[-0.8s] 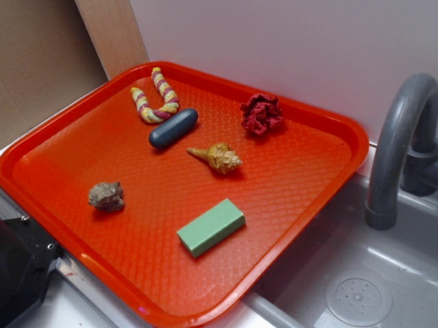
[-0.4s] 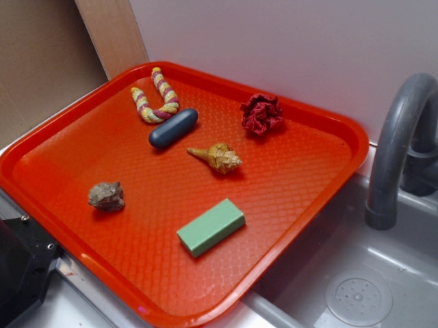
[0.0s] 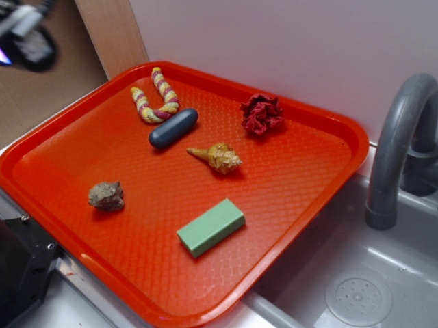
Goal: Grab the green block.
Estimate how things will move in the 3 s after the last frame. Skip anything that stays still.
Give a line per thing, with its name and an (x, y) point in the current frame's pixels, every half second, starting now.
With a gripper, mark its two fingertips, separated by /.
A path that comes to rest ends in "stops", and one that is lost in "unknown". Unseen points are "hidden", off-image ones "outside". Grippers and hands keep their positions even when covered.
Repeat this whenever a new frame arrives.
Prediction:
green block: (211, 228) (211, 228) (211, 228) (211, 228) (195, 215) (173, 174) (160, 86)
robot's right gripper: (23, 65)/(49, 70) (141, 133)/(186, 153) (172, 169)/(213, 198) (197, 218)/(234, 249) (213, 226)/(241, 250) (178, 158)/(207, 178) (145, 32)/(178, 36)

